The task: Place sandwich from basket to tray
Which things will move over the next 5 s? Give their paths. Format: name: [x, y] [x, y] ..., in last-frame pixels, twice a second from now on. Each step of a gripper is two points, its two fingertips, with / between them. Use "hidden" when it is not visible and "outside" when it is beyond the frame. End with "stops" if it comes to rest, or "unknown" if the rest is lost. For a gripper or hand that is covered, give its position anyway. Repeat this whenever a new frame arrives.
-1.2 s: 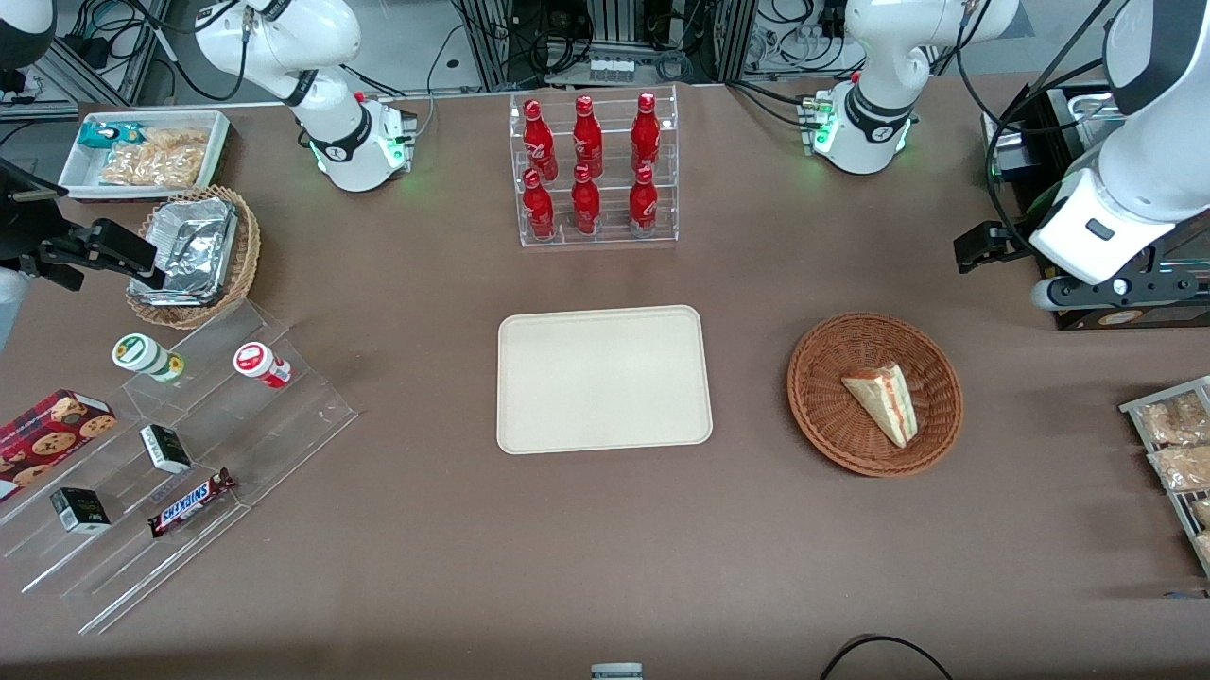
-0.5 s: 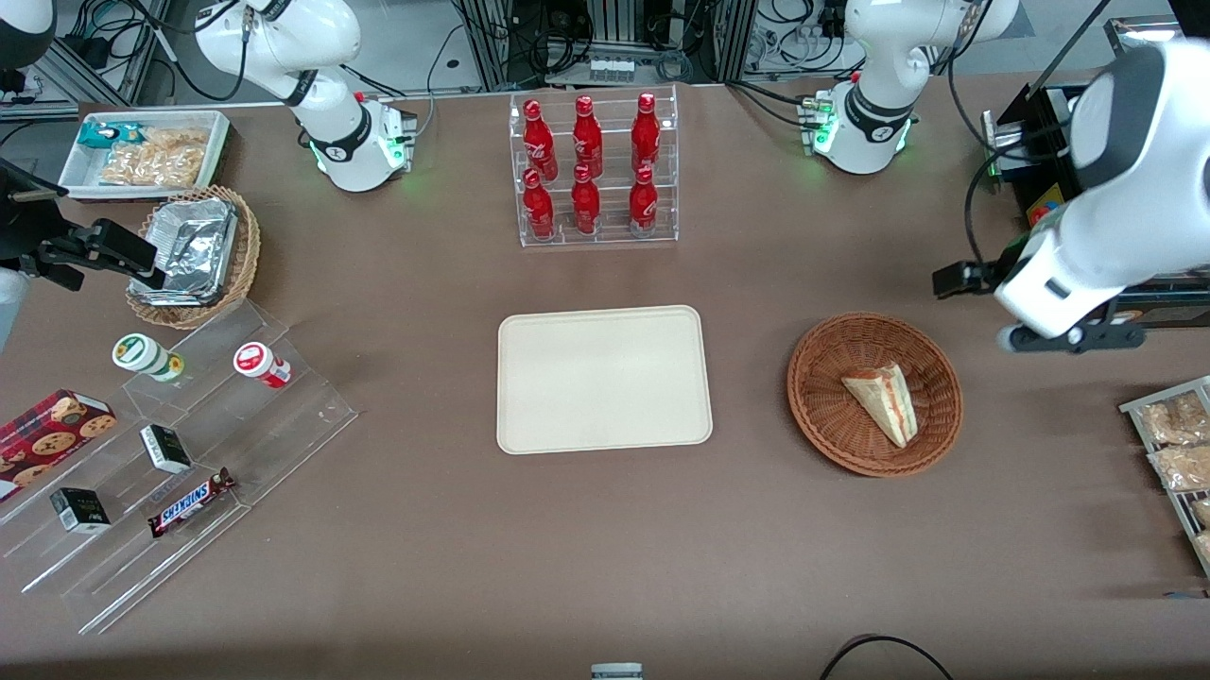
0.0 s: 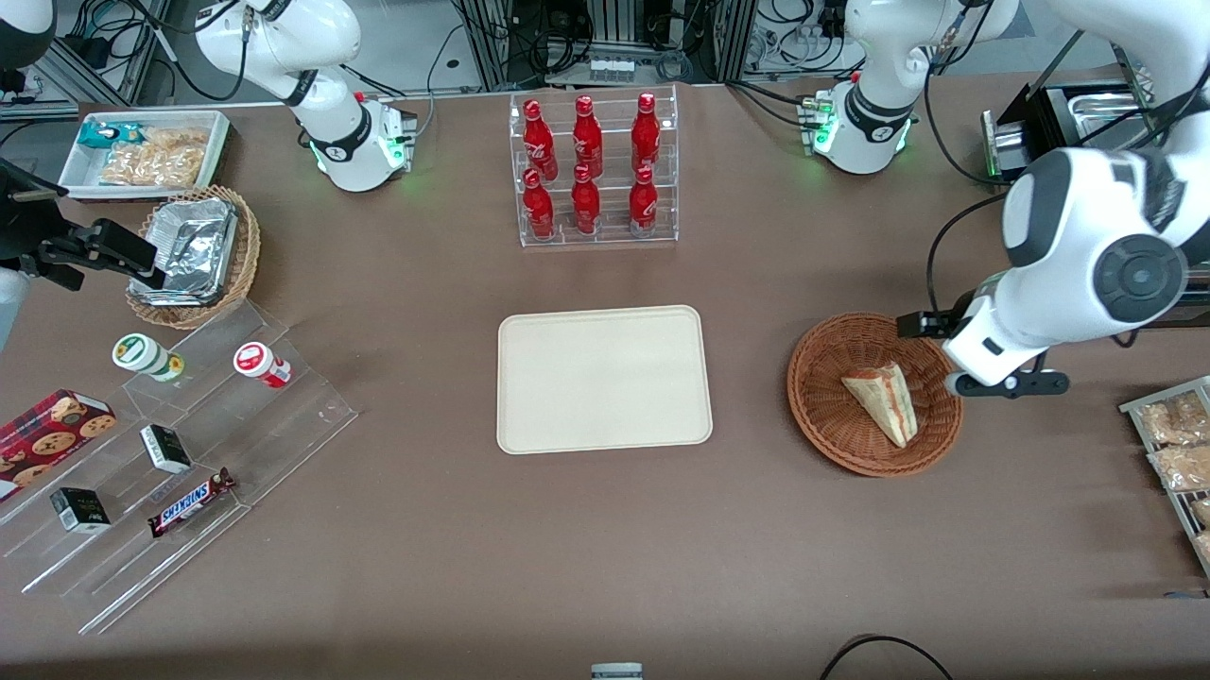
triangular sandwich: [883, 402] [883, 402] [883, 402] [883, 402] [872, 402] [841, 399] [810, 397] [735, 390] [661, 386] [621, 384] [607, 381]
gripper: [906, 333]/[969, 330] [882, 367]/[936, 354] [876, 388]/[919, 363] [866, 397]/[902, 366] [865, 395]/[893, 369] [876, 393]/[885, 385] [815, 377]/[824, 373] [726, 361]/[735, 359] [655, 362]/[663, 360] [604, 354]/[611, 352] [592, 356]/[613, 350]

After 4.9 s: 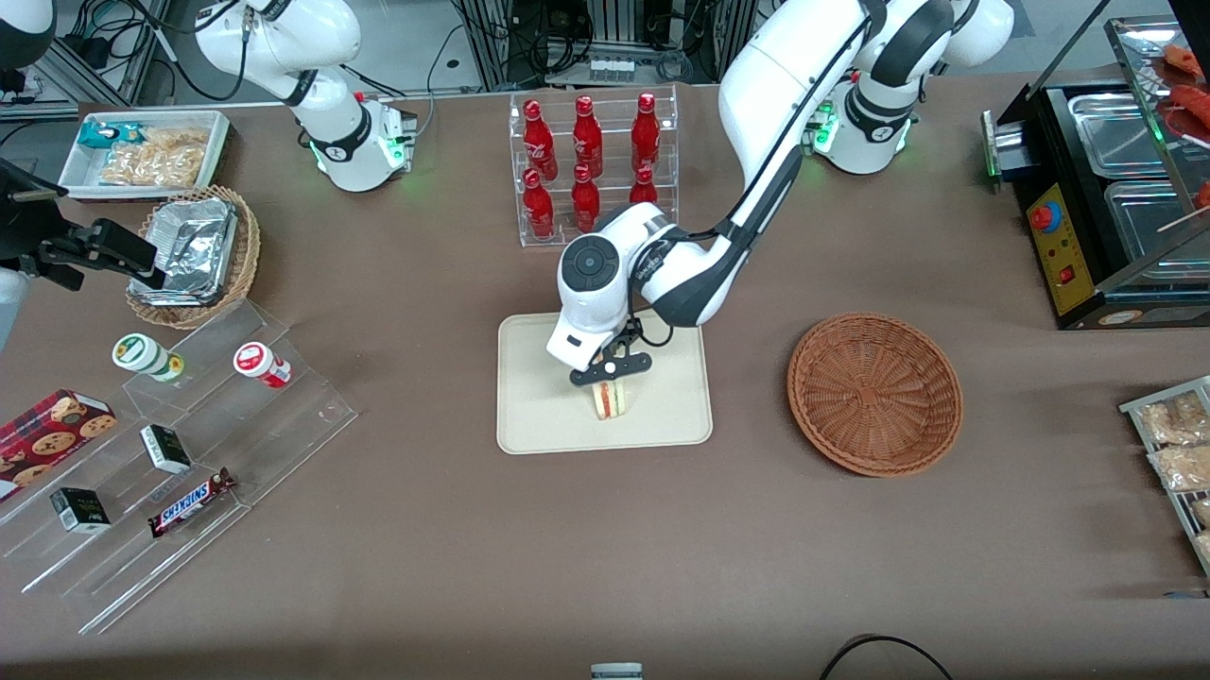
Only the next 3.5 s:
gripper: [594, 355]/[611, 350] [574, 366]/[623, 353] [620, 371]/[674, 357] [721, 369]/[778, 358] [838, 350]/[899, 347] [917, 329]/[983, 326] [965, 293]/[1038, 287] [997, 277]/[1073, 270]

